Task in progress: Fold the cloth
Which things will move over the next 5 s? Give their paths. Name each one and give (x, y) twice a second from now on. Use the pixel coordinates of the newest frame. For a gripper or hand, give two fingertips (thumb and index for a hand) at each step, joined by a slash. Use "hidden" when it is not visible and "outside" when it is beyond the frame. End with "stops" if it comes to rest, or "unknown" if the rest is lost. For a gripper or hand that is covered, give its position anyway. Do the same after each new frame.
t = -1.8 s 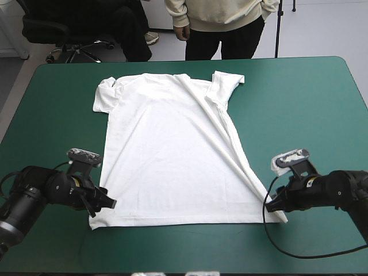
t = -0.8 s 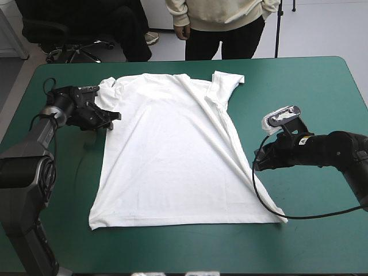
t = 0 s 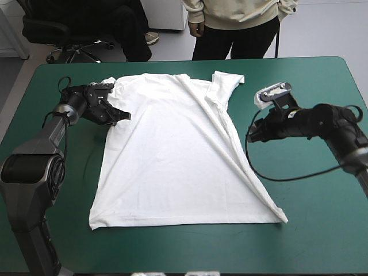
white T-shirt: (177, 155) (177, 155) (177, 155) (178, 155) (178, 139) (174, 100) (182, 101) (182, 52) (185, 88) (188, 109) (190, 132)
left gripper: (115, 121)/(114, 124) (115, 121)/(114, 124) (115, 121)/(114, 124) (111, 119)/(110, 123) (91, 101)/(90, 104) (57, 58)/(56, 62) (67, 36)/(66, 40) (83, 23)/(81, 28) (105, 90)/(103, 94) (103, 129)/(102, 132) (100, 161)/(99, 164)
right gripper: (253, 124)/(257, 140) (233, 117)/(237, 130) (224, 115)/(227, 123) (231, 114)/(233, 117) (247, 92)/(249, 96) (276, 57)/(278, 63) (280, 46)/(282, 51) (270, 28)/(271, 32) (261, 94)/(262, 97) (266, 134)/(267, 138) (273, 167)/(275, 170)
human hand: (202, 34)/(199, 37) (203, 33)/(199, 36) (200, 33)/(196, 35) (193, 33)/(190, 36) (189, 35)/(186, 38) (188, 37)/(185, 39) (188, 36)/(185, 39) outside (188, 36)/(185, 39) stops

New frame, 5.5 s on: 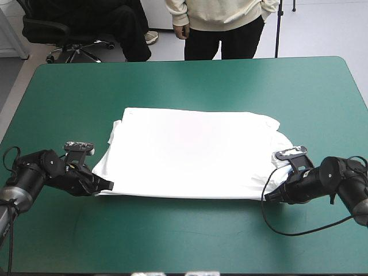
white T-shirt: (192, 155) (193, 160) (193, 162) (193, 163) (193, 163) (193, 163) (195, 163) stops
left gripper: (98, 191)/(97, 194) (99, 181)/(95, 195) (97, 150)/(93, 168) (97, 151)/(95, 165) (98, 158)/(96, 167) (102, 163)/(100, 167) (125, 158)/(119, 169) (128, 151)/(119, 169) (116, 145)/(107, 167) (114, 144)/(104, 166) (112, 146)/(102, 167)
right gripper: (281, 198)/(282, 201) (279, 187)/(285, 203) (288, 151)/(293, 171) (290, 147)/(294, 166) (290, 149)/(294, 168) (290, 151)/(294, 170) (292, 150)/(296, 169) (294, 146)/(298, 165) (293, 146)/(296, 159) (279, 152)/(280, 158) (258, 156)/(260, 160)
human hand: (187, 36)/(185, 39) (189, 37)/(186, 40) (188, 40)/(185, 44) (188, 41)/(185, 45) (188, 41)/(185, 45) (188, 41)/(185, 45) (187, 38)/(184, 42) (183, 36)/(180, 40) (172, 40)/(169, 44) (160, 45)/(157, 48) (158, 45)/(155, 49)

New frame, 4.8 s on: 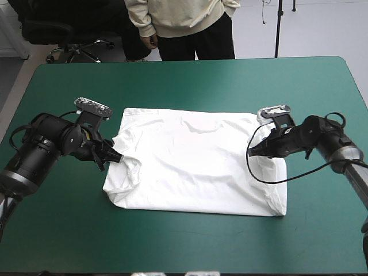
white T-shirt: (196, 163) (196, 163) (196, 163) (196, 163) (196, 163) (196, 163) (196, 163) (196, 163) (198, 159) (199, 143) (200, 141)
left gripper: (112, 143)/(102, 165) (111, 149)/(102, 171) (111, 169)/(104, 191) (115, 178)/(109, 197) (118, 193)/(114, 202) (117, 199)/(114, 202) (117, 199)/(114, 202) (115, 198)/(113, 201) (110, 177)/(108, 180) (120, 132)/(118, 136) (131, 113)/(129, 118)
right gripper: (266, 154)/(268, 158) (250, 158)/(253, 162) (255, 143)/(264, 158) (260, 151)/(269, 171) (261, 158)/(269, 177) (267, 177)/(275, 195) (272, 198)/(279, 214) (280, 211)/(282, 215) (282, 195)/(283, 198) (274, 149)/(276, 153) (271, 123)/(273, 128)
human hand: (156, 45)/(153, 49) (160, 45)/(157, 49) (165, 46)/(163, 50) (162, 45)/(159, 48) stops

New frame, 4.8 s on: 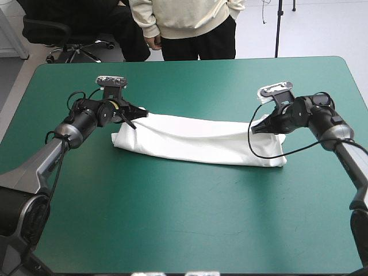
white T-shirt: (200, 141) (201, 140) (202, 140) (202, 140) (202, 140) (202, 140) (202, 139) (202, 138) (193, 135) (171, 133) (160, 134)
left gripper: (130, 115)/(128, 118) (132, 109)/(130, 118) (134, 103)/(131, 117) (159, 121)/(157, 129) (183, 138)/(181, 141) (187, 141)/(185, 144) (187, 141)/(185, 144) (185, 139)/(182, 141) (159, 127)/(156, 130) (98, 107)/(96, 111) (81, 102)/(79, 105)
right gripper: (268, 125)/(270, 128) (277, 119)/(279, 129) (285, 113)/(289, 129) (293, 111)/(296, 130) (294, 112)/(298, 131) (280, 119)/(283, 136) (272, 129)/(273, 141) (268, 133)/(269, 137) (240, 122)/(242, 126) (175, 118)/(177, 122) (134, 133)/(137, 136)

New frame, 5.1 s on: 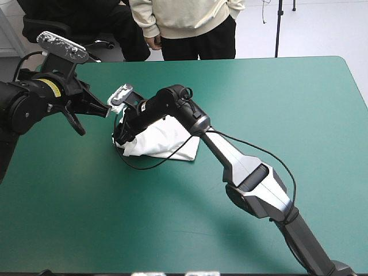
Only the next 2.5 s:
white T-shirt: (159, 135) (159, 135) (159, 135) (160, 134) (175, 133) (240, 130)
left gripper: (82, 102)/(80, 105) (82, 102)/(79, 105) (84, 102)/(81, 105) (89, 103)/(87, 106) stops
right gripper: (127, 138)/(130, 141) (159, 109)/(170, 125) (202, 116)/(206, 131) (192, 127)/(190, 135) (208, 128)/(209, 133) (273, 121)/(275, 125)

